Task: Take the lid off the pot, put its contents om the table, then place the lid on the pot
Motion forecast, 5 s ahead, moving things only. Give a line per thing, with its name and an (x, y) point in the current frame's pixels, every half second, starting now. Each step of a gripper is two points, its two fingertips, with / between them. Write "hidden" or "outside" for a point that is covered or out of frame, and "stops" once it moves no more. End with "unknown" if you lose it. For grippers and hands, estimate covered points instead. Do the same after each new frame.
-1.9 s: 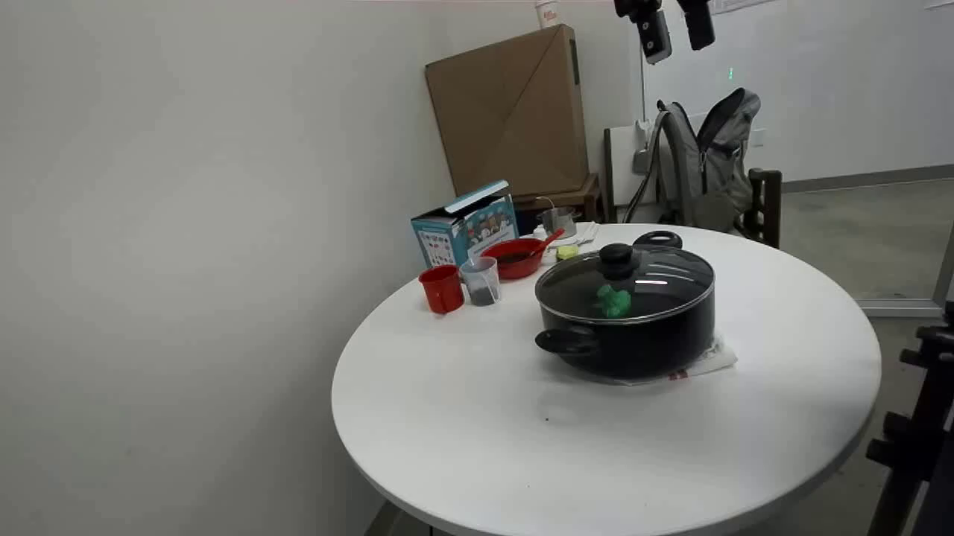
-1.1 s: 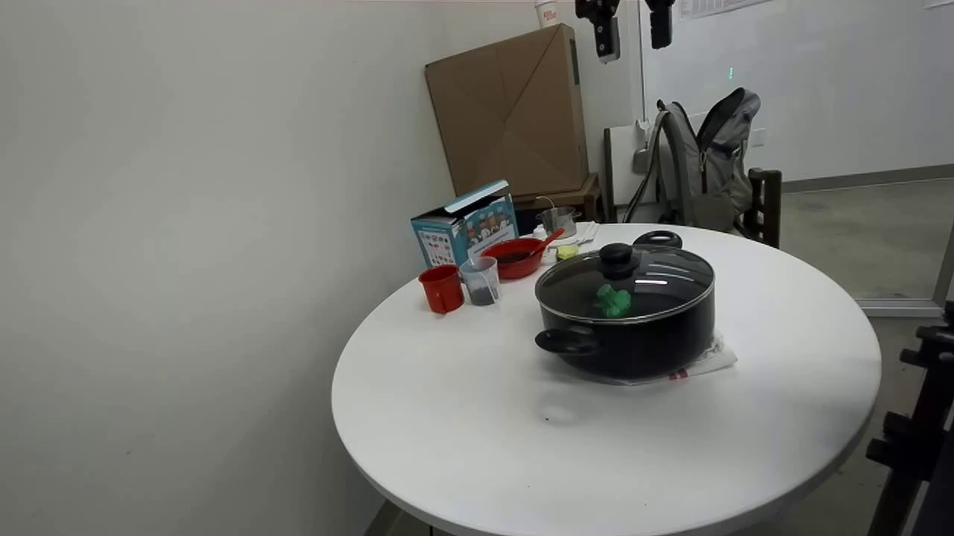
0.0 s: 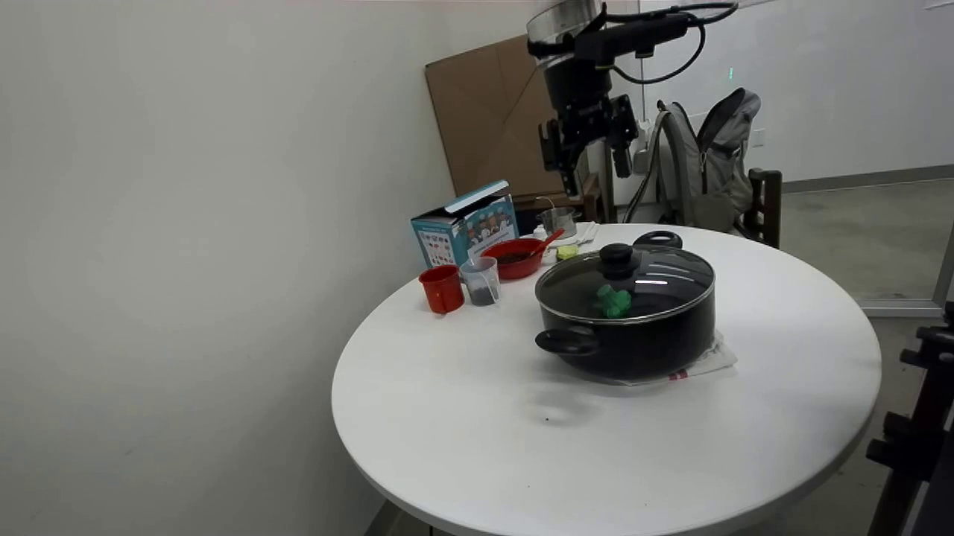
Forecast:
glass lid with black knob: (625, 280) (625, 280) (625, 280) (625, 280) (625, 278) (617, 267) (622, 195) (660, 141) (709, 162) (716, 204) (703, 224)
gripper: (622, 179)/(579, 200) (634, 207)/(596, 236) (639, 219)/(603, 249) (635, 230)/(599, 259) (626, 245)/(605, 262) (622, 243)/(602, 258) (611, 163)/(588, 173) (675, 104)/(650, 112) (725, 136)/(699, 145) (725, 185)/(702, 195) (709, 201)/(687, 211)

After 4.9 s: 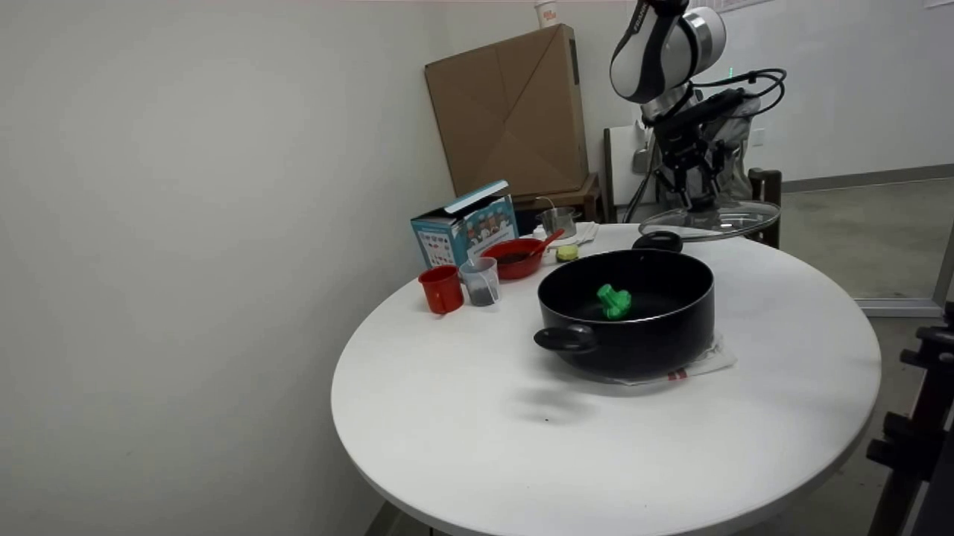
glass lid with black knob: (708, 220) (691, 234) (674, 249) (665, 256) stops
gripper: (715, 197)/(693, 207) (685, 228)/(665, 238) (669, 237)/(647, 249) (666, 222)/(630, 240) (639, 160)/(600, 176) (618, 160)/(579, 177) (638, 220)/(606, 244) (659, 270)/(634, 305) (643, 256)/(609, 284) (648, 271)/(608, 298) (639, 289)/(598, 316)

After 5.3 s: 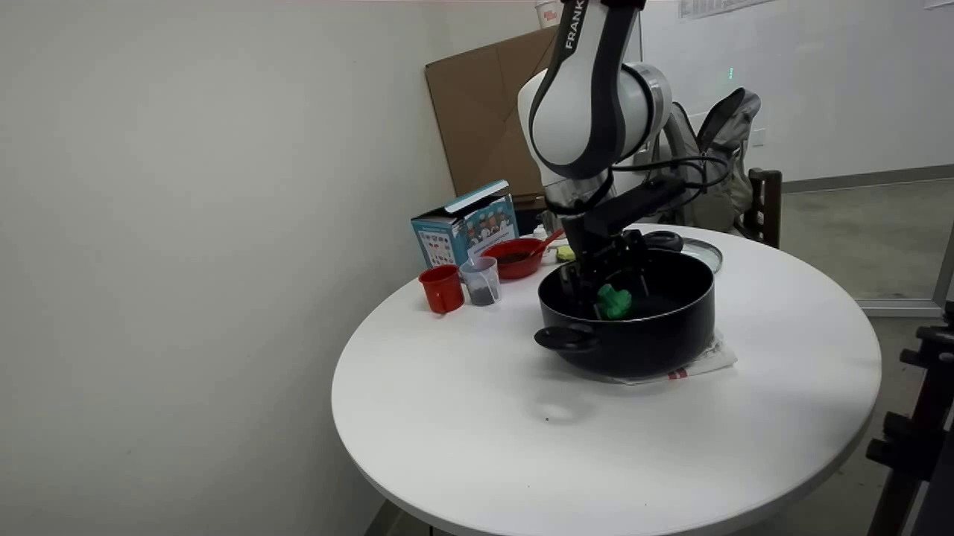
red toy tomato: hidden hidden hidden (619, 328) (583, 264) (606, 199) (664, 186) (711, 210) (738, 241) (765, 270) (786, 278)
gripper: (641, 299)/(600, 326) (643, 309)/(603, 338) (647, 326)/(617, 350) (640, 326)/(616, 345) (599, 259)/(573, 274) (605, 177)/(578, 188) (681, 178)/(654, 192) (764, 199)/(736, 218) (773, 218)/(752, 240) (775, 257)/(757, 282) (799, 266)/(778, 289)

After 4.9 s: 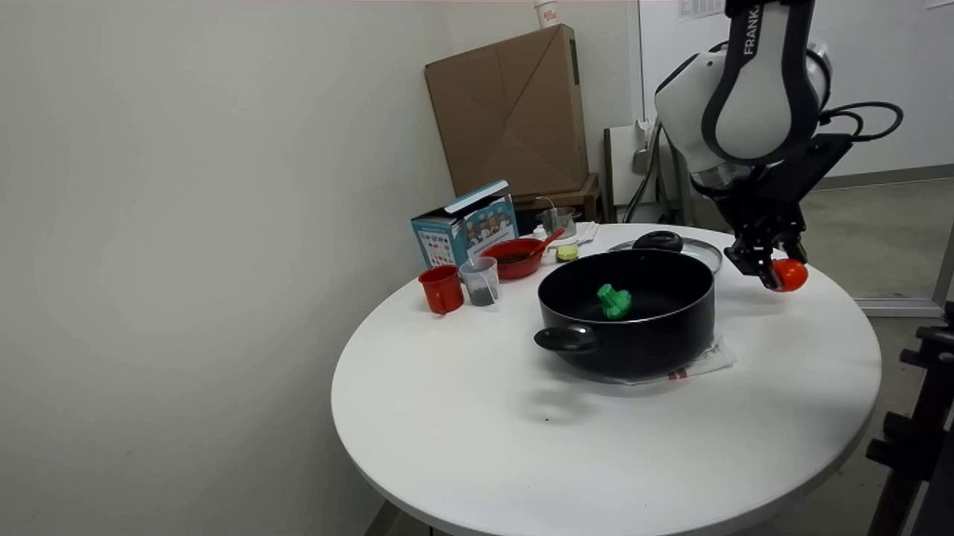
red toy tomato: (786, 275) (787, 292) (795, 298) stops
gripper: (797, 264)/(777, 287) (800, 282)/(778, 304) (795, 271)/(760, 303) (766, 248)/(731, 279) (720, 196)/(682, 224) (628, 197)/(585, 220) (624, 217)/(577, 238) (639, 244)/(593, 266) (654, 251)/(611, 273) (645, 256)/(603, 279) (601, 263)/(557, 286)

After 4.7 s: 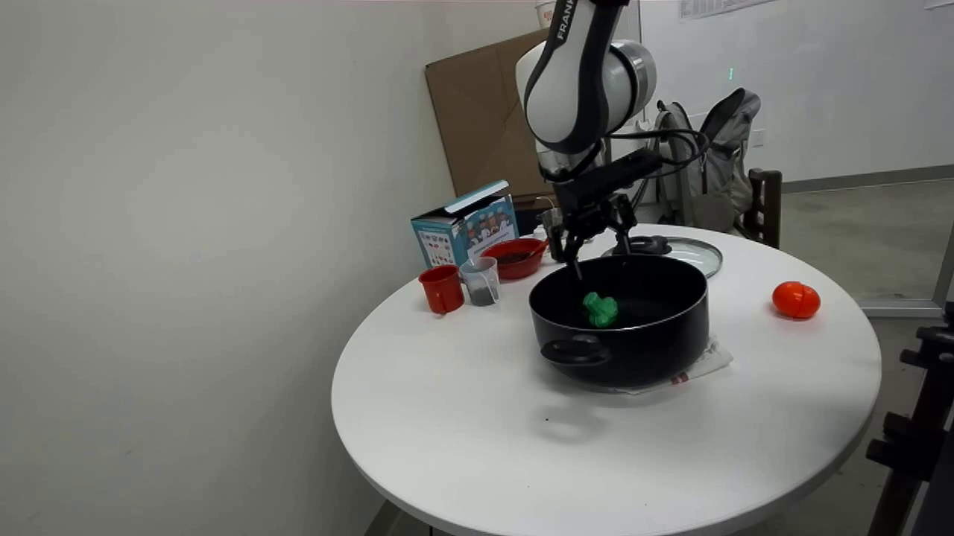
green toy broccoli: (601, 310) (601, 310) (601, 310) (601, 310) (601, 310) (599, 310) (589, 300) (587, 262) (593, 217) (638, 207) (683, 196)
gripper: (624, 256)/(581, 278) (597, 271)/(553, 294) (621, 278)/(578, 303) (621, 288)/(580, 314) (612, 283)/(573, 307) (608, 301)/(589, 315) (595, 298)/(583, 306) (580, 265)/(568, 272) (595, 198)/(582, 204) (661, 154)/(647, 160) (702, 172)/(688, 178)

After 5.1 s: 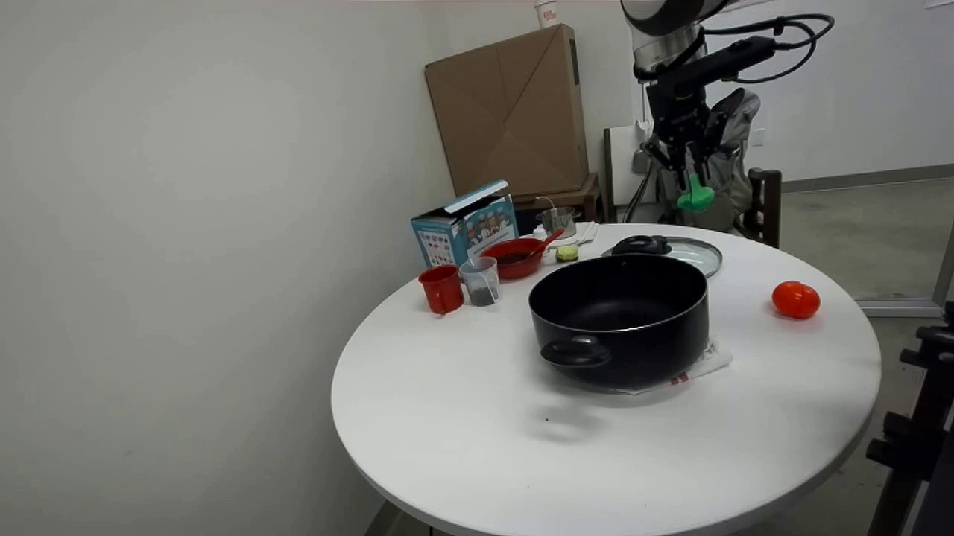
green toy broccoli: (695, 194) (685, 234) (696, 250) (708, 264) (719, 276) (719, 287) stops
gripper: (701, 185)/(687, 191) (691, 227)/(678, 234) (701, 241)/(689, 248) (711, 253)/(699, 260) (720, 270)/(710, 279) (731, 266)/(715, 281) (737, 252)/(705, 279) (705, 197)/(668, 218) (654, 161)/(618, 179) (638, 186)/(603, 204) (657, 208)/(621, 225)

